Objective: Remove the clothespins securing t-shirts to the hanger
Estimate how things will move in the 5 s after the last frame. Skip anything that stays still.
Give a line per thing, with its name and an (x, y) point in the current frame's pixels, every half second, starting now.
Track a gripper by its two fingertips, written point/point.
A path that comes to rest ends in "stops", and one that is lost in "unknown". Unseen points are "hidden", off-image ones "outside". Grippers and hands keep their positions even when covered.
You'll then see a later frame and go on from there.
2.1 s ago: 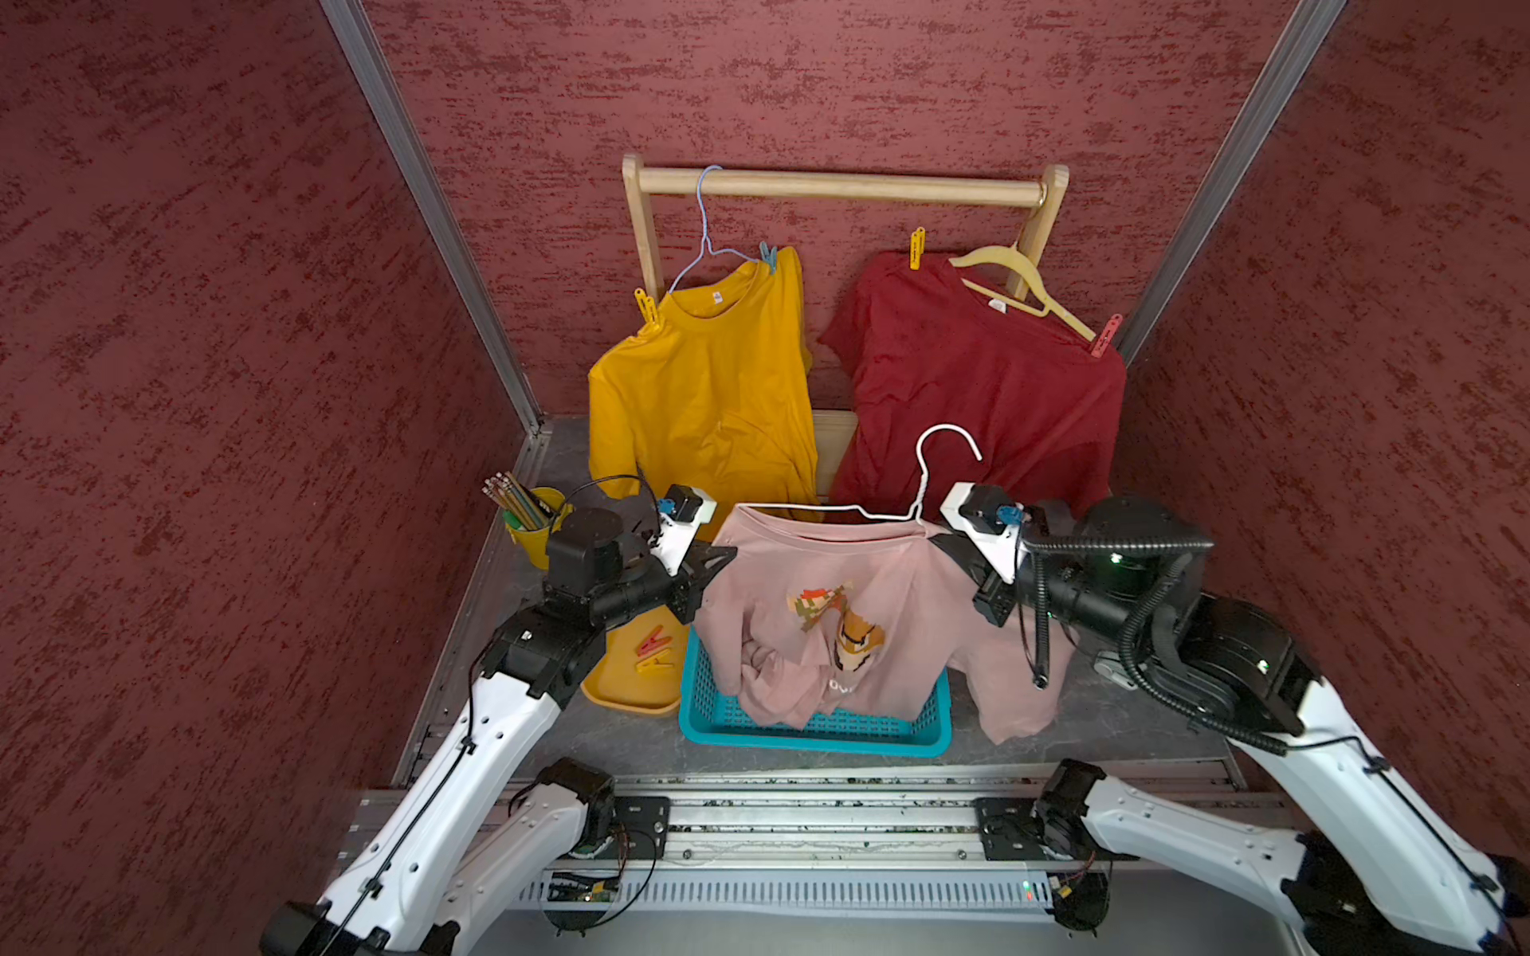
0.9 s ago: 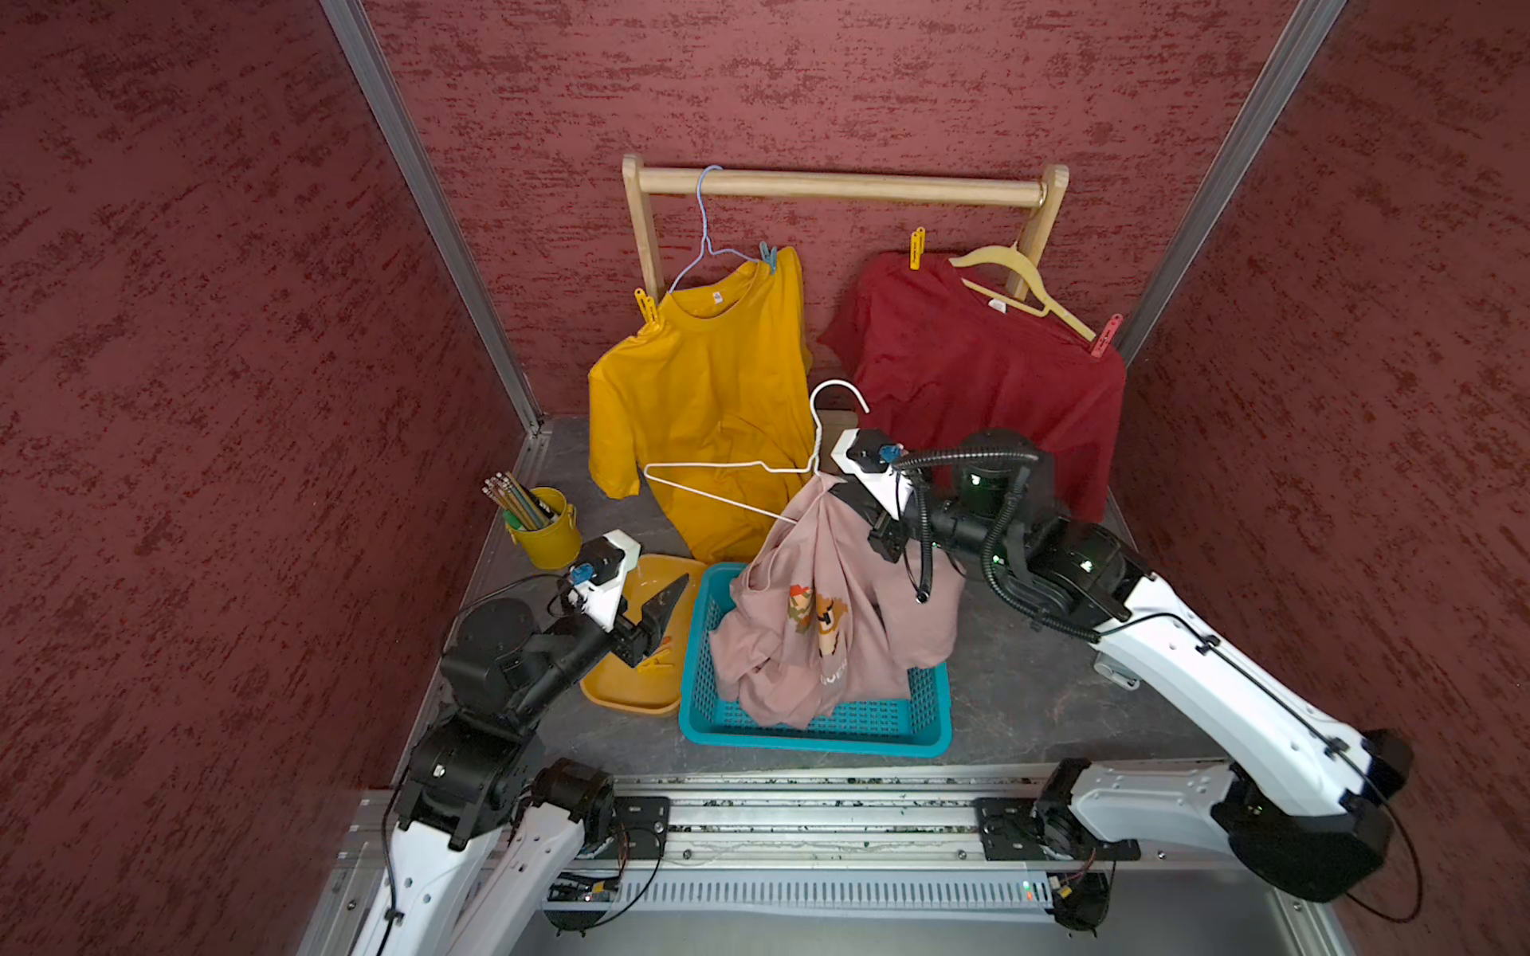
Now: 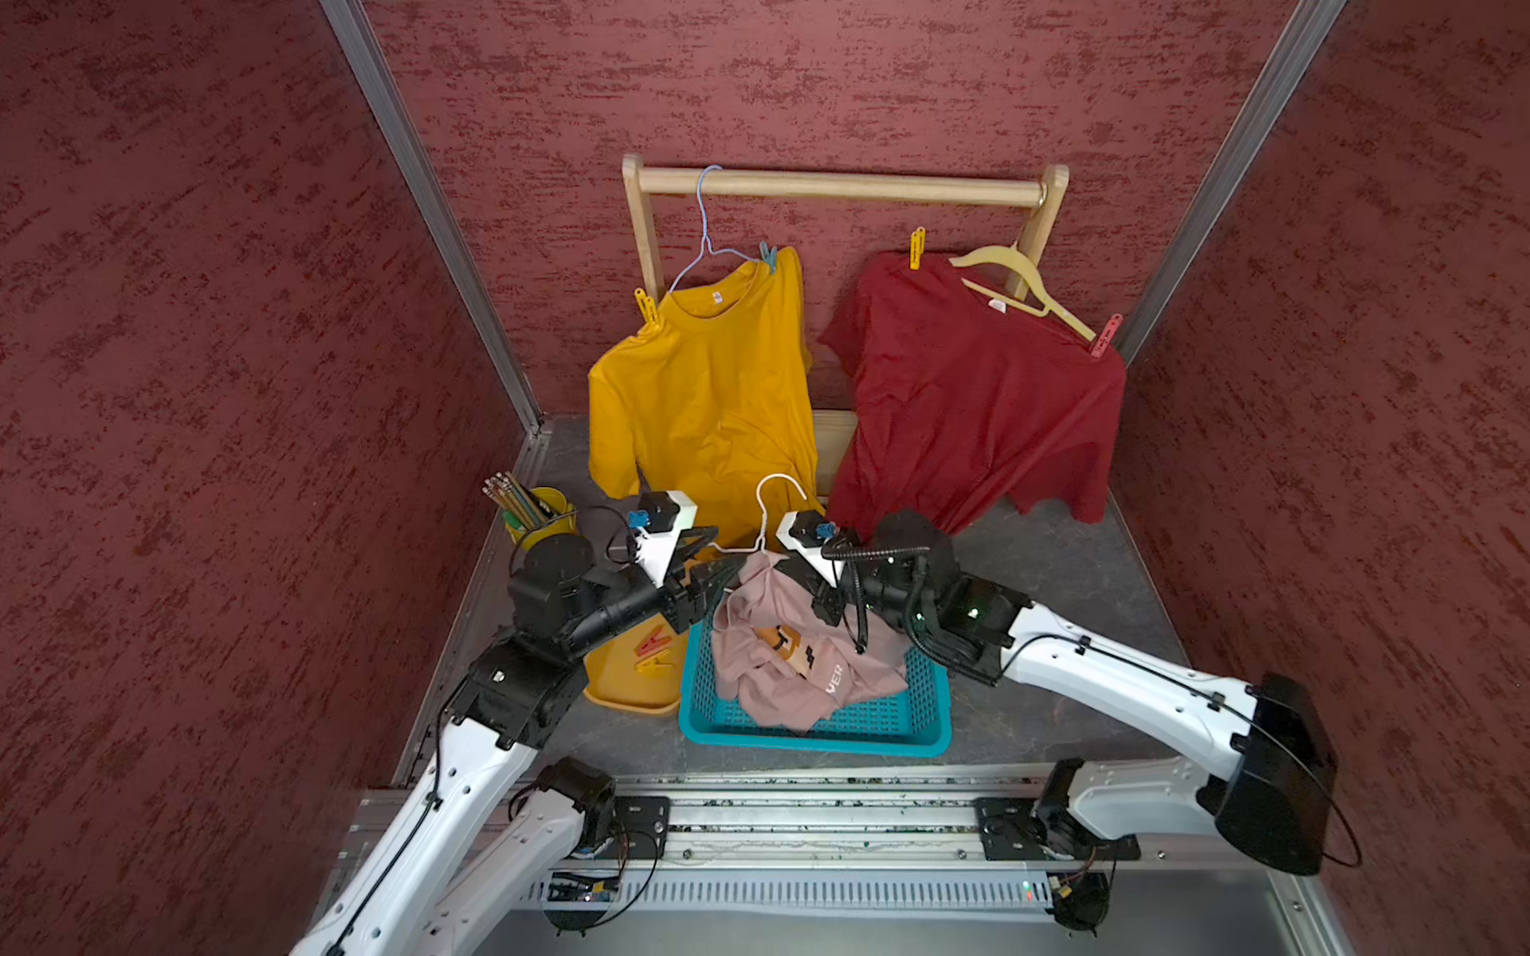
white wire hanger: (751, 545) (741, 562) (733, 564) (724, 569) (712, 566) (674, 569) (642, 570) (633, 570) (681, 559) (722, 550) (742, 566)
robot's left gripper: (721, 532)/(745, 557) (744, 534)/(767, 555) (758, 542)/(760, 543) (751, 551)/(752, 551) (737, 545)/(738, 546) (715, 547)/(716, 548) (686, 549)/(686, 549) (651, 554)/(652, 555) (689, 523)/(690, 523) (751, 512)/(752, 513) (742, 530)/(762, 555)
robot's right gripper: (769, 561)/(771, 559) (757, 578)/(758, 576) (757, 582)/(758, 580) (752, 585)/(753, 583) (761, 588)/(765, 579) (774, 601)/(780, 589) (809, 615)/(819, 596) (850, 618)/(868, 590) (796, 577)/(816, 541) (756, 563)/(766, 536) (778, 556)/(778, 556)

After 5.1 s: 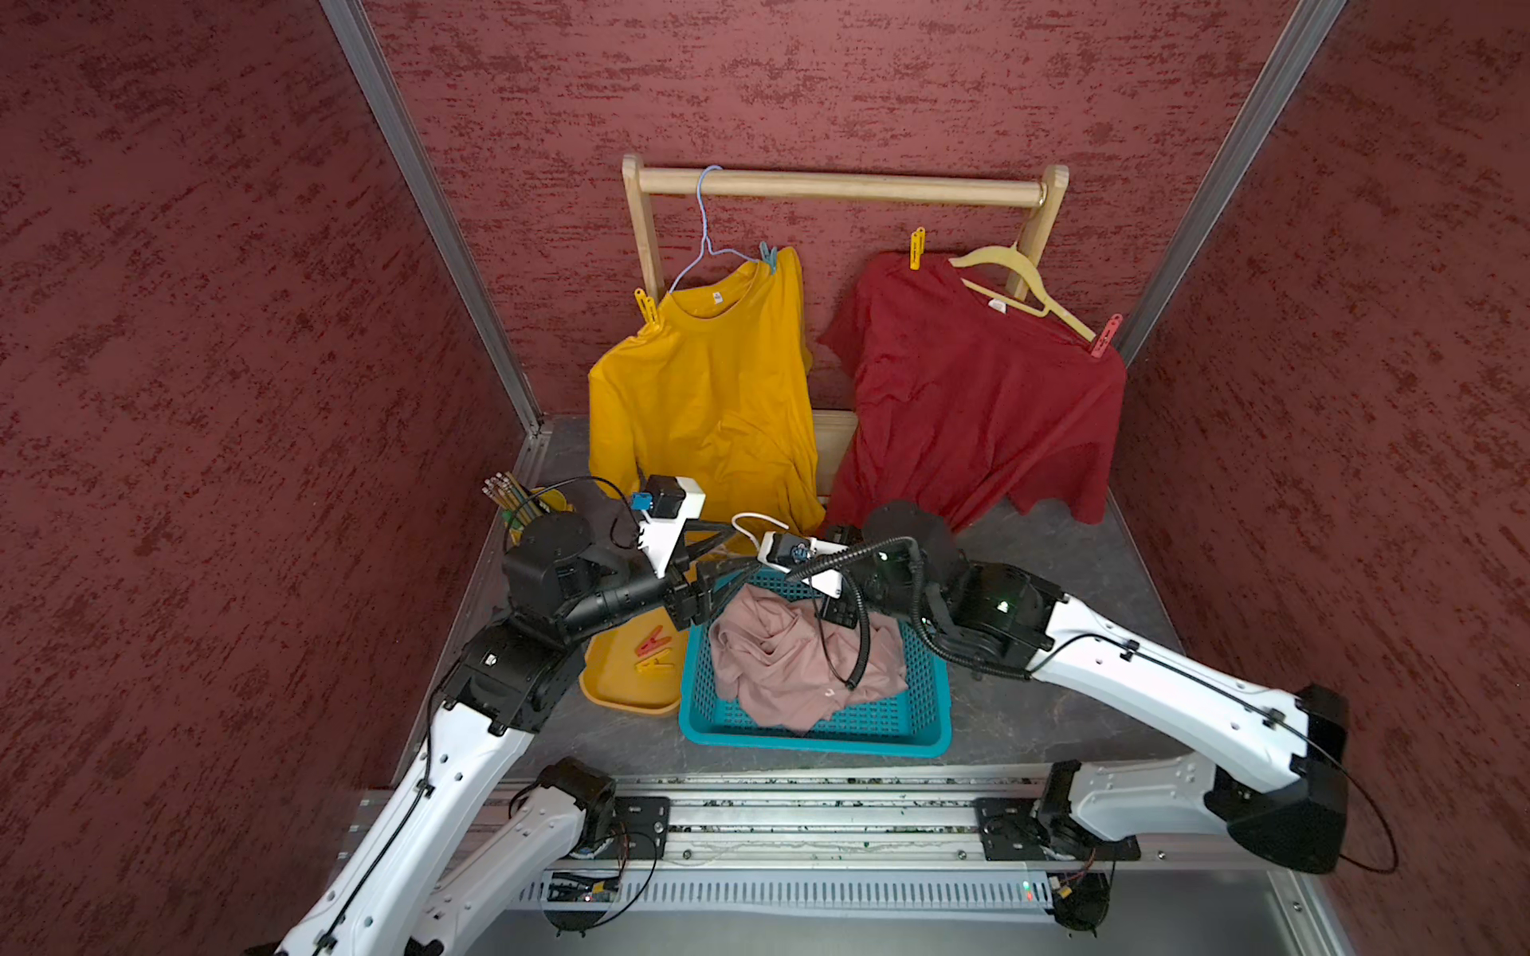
white wire hanger: (746, 569) (788, 578) (798, 597) (800, 599) (794, 579) (775, 496) (751, 375) (773, 282) stops
robot's left gripper: (735, 529)/(758, 561) (707, 556)/(725, 597) (710, 578)/(725, 616) (713, 607)/(715, 613) (717, 616)/(717, 616) (692, 568)/(692, 568) (703, 444)/(703, 444) (746, 322)/(746, 322) (754, 329)/(754, 329) (752, 330)/(760, 333) (744, 324)/(770, 336)
robot's right gripper: (783, 560)/(783, 560) (813, 583)/(813, 582) (811, 606)/(811, 605) (808, 606)/(808, 606) (833, 581)/(845, 548) (872, 518)/(908, 484) (892, 488)/(935, 466) (909, 478)/(952, 460) (916, 470)/(961, 453) (971, 389)/(1021, 380) (1036, 372)/(1089, 372)

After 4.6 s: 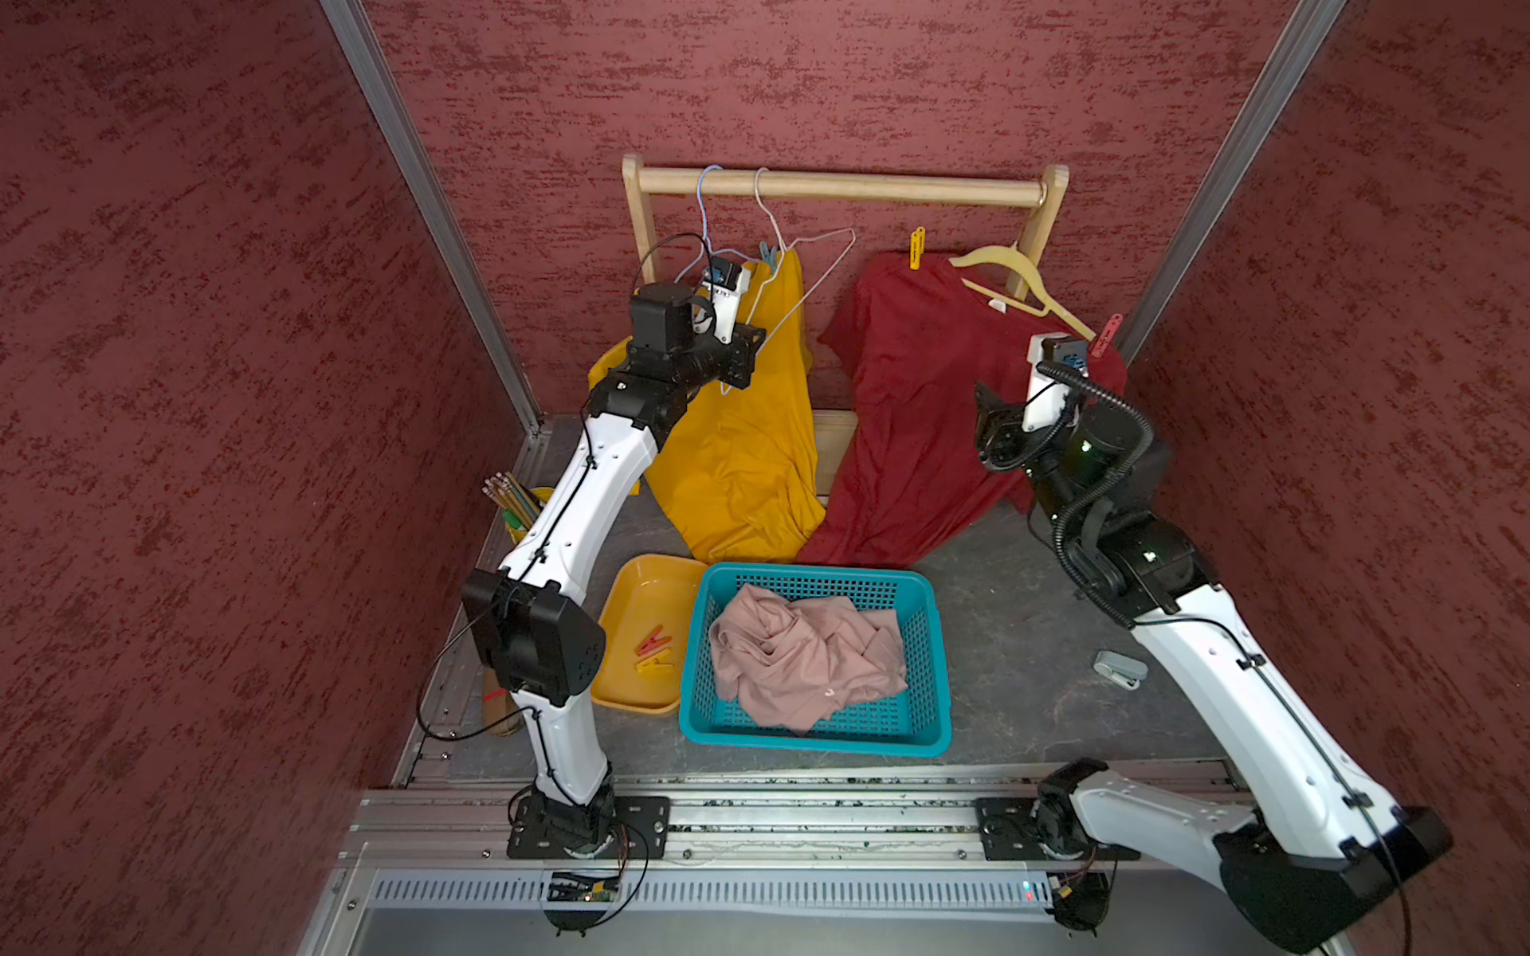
red t-shirt: (968, 399) (968, 399) (968, 399) (968, 399) (968, 399) (949, 404) (943, 404) (936, 405) stops
yellow clothespin: (916, 249) (916, 249) (916, 249) (916, 249) (916, 249) (911, 244) (912, 238) (920, 234) (922, 228) (921, 225) (926, 207)
red clothespin: (1107, 335) (1107, 335) (1107, 335) (1107, 335) (1107, 335) hidden hidden (1058, 358) stops
robot's left gripper: (753, 328)/(763, 331) (741, 322)/(769, 335) (717, 344)/(750, 361) (719, 411)/(749, 428) (729, 427)/(758, 443) (730, 434)/(758, 449) (728, 436)/(757, 451) stops
robot's right gripper: (978, 385)/(1029, 378) (1072, 359)/(1124, 364) (1160, 323)/(1209, 332) (1103, 303)/(1146, 300) (1038, 269)/(1083, 259) (1011, 291)/(1054, 283) (1012, 292)/(1030, 288) (1010, 289)/(1012, 289) (997, 296)/(1009, 293) (997, 297)/(999, 296) (1004, 281)/(1006, 280)

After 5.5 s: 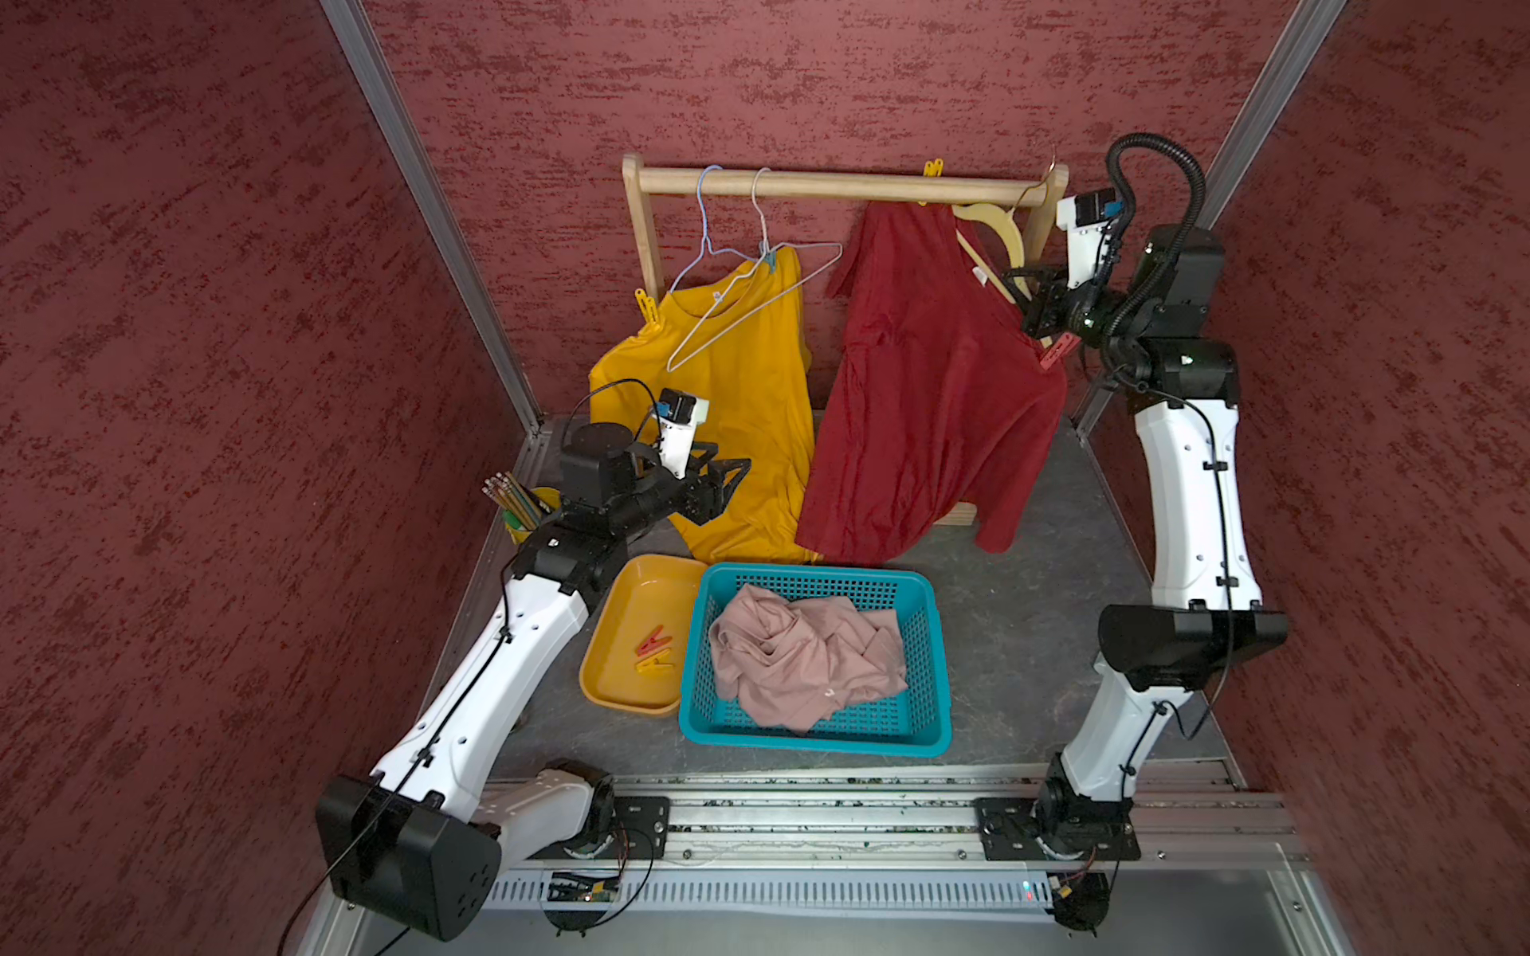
red t-shirt: (932, 387) (944, 430) (956, 412) (947, 371) (922, 324) (915, 332) (903, 365) (899, 442) (902, 516) (894, 572) (876, 617)
wooden hanger: (994, 244) (992, 304) (1026, 292) (1072, 259) (1113, 217) (1113, 223) (1092, 254) (1038, 318) (990, 395) (936, 457) (869, 509)
yellow clothespin: (932, 177) (925, 251) (939, 212) (959, 132) (973, 44) (955, 51) (926, 98) (881, 212) (860, 319) (826, 402) hidden
red clothespin: (1059, 349) (1064, 392) (1115, 419) (1158, 430) (1180, 423) (1182, 427) (1178, 443) (1145, 484) (1109, 527) (1058, 561) (988, 582)
robot's left gripper: (718, 447)/(747, 463) (714, 457)/(744, 473) (712, 455)/(742, 471) (699, 464)/(730, 483) (687, 480)/(719, 501) (674, 487)/(708, 507) (646, 507)/(685, 530) (619, 525)/(663, 550) (660, 482)/(702, 522) (742, 466)/(768, 513) (783, 482)/(808, 529)
robot's right gripper: (1011, 271)/(1013, 270) (1008, 324)/(1010, 324) (1030, 340)/(1031, 339) (1105, 305)/(1107, 302) (1153, 270)/(1155, 266) (1140, 279)/(1141, 276) (1129, 313)/(1131, 309) (1064, 371)/(1064, 368) (1015, 443)/(1015, 440) (962, 493)/(962, 491) (882, 538)/(883, 537)

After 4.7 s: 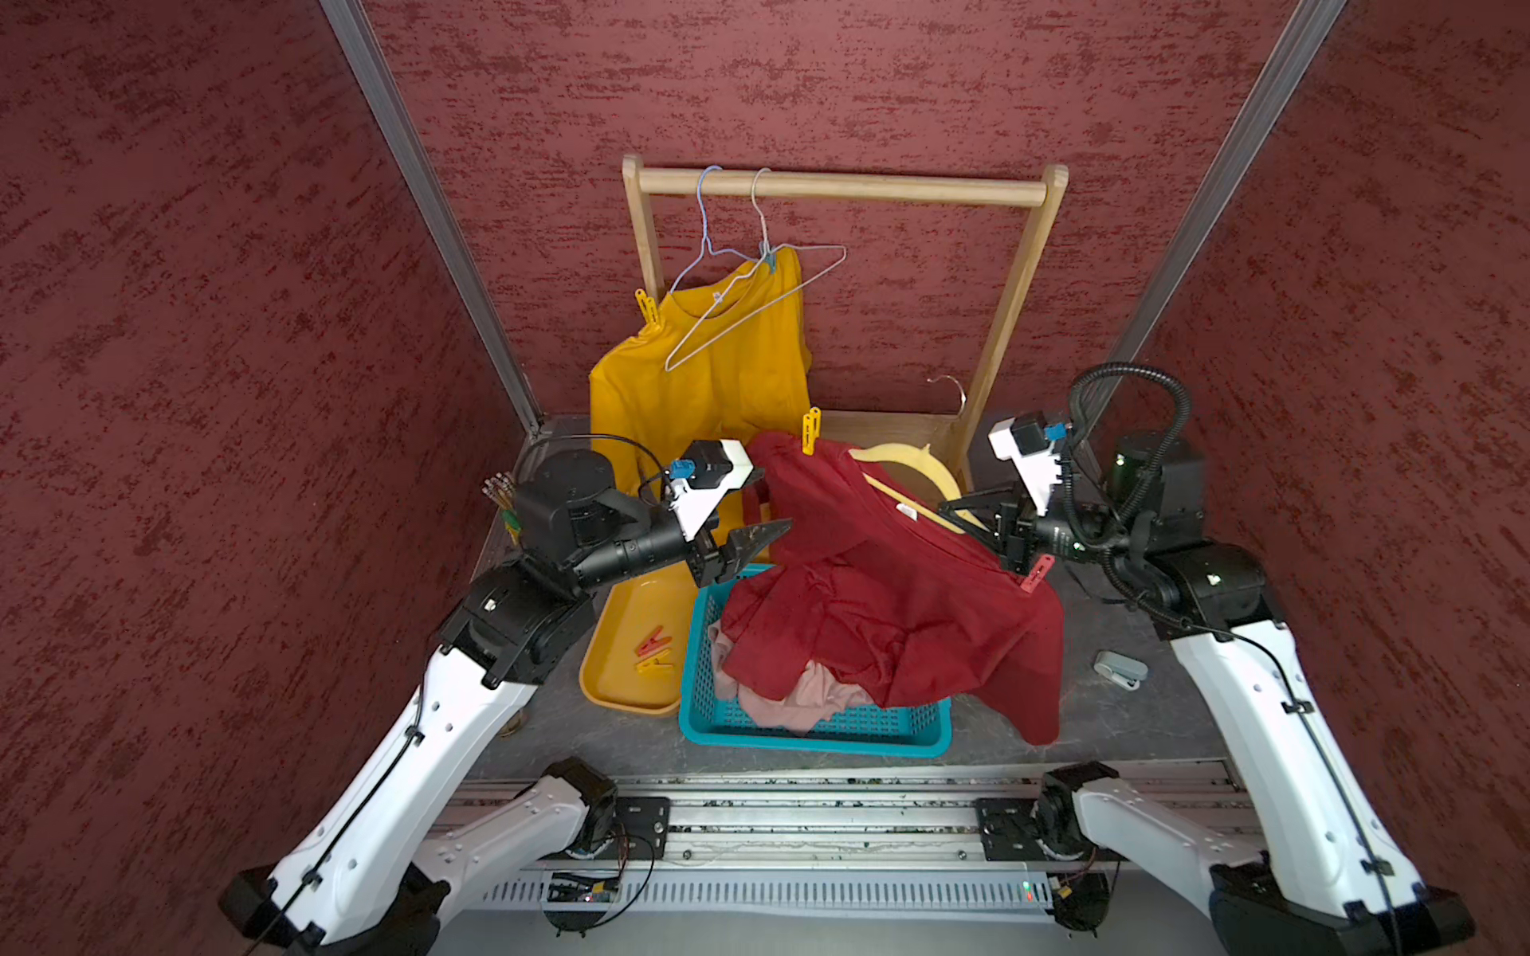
red t-shirt: (889, 590) (869, 631) (862, 631) (851, 622) (813, 581) (775, 564) (790, 610) (809, 623) (823, 625) (836, 629) (840, 631)
wooden hanger: (916, 478) (846, 525) (824, 536) (807, 537) (790, 498) (727, 486) (803, 527) (833, 520) (842, 518) (845, 531) (845, 539)
yellow clothespin: (810, 430) hidden hidden hidden hidden hidden hidden (693, 552) (708, 552) hidden (722, 543)
red clothespin: (1037, 571) (964, 587) (946, 578) (934, 554) (927, 454) (903, 418) (954, 507) hidden (999, 547) (998, 563) (997, 571)
robot's left gripper: (764, 474)/(790, 521) (787, 489)/(810, 536) (758, 512)/(774, 539) (757, 530)/(762, 539) (768, 504)/(769, 507) (662, 481)/(664, 484) (780, 542)/(781, 545) (796, 523)/(796, 525) (812, 524)/(812, 526) (806, 512)/(812, 557) (712, 475)/(727, 517)
robot's right gripper: (939, 508)/(940, 506) (858, 547)/(859, 545) (820, 555)/(820, 553) (809, 556)/(815, 522) (888, 481)/(914, 425) (977, 462)/(1014, 395) (984, 441)/(1025, 376) (878, 523)/(900, 469) (824, 530)/(832, 500) (825, 536)/(826, 532) (828, 541)/(829, 538)

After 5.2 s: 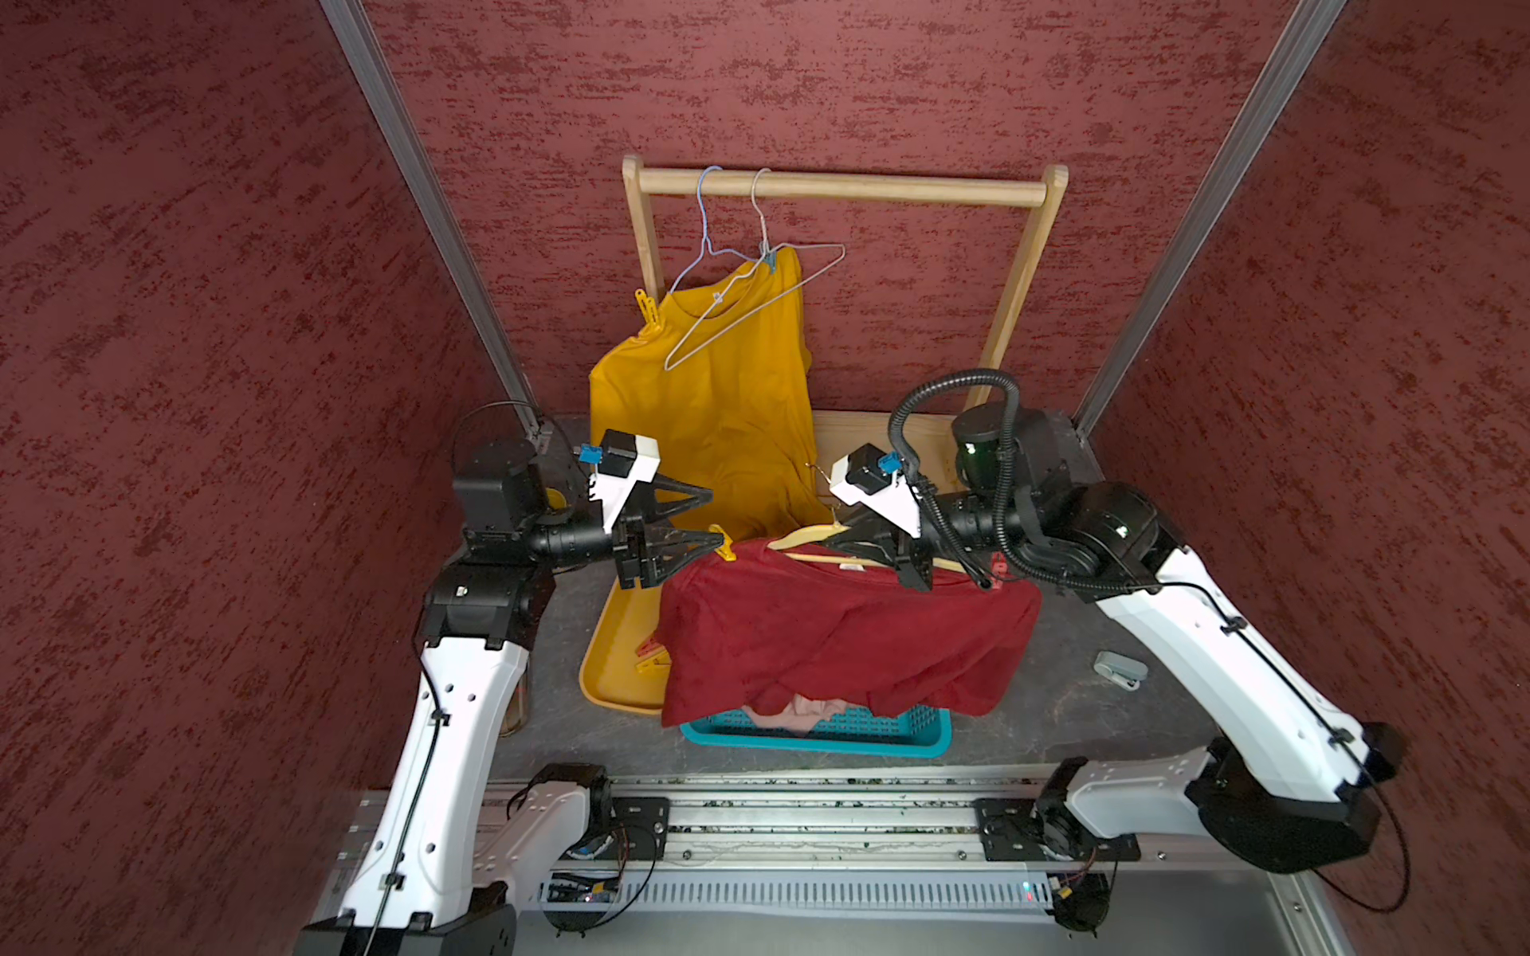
yellow clothespin: (722, 543) (716, 544) (715, 549) (713, 546) (710, 536) (697, 544) (671, 579) (648, 608) (639, 613) stops
robot's left gripper: (711, 496)/(721, 537) (716, 521)/(721, 546) (718, 530)/(720, 539) (714, 527)/(716, 532) (711, 521)/(712, 524) (683, 506)/(685, 508) (648, 548)/(651, 549) (641, 578)/(651, 581) (629, 565)/(655, 573) (680, 494)/(704, 519) (795, 516)/(808, 554)

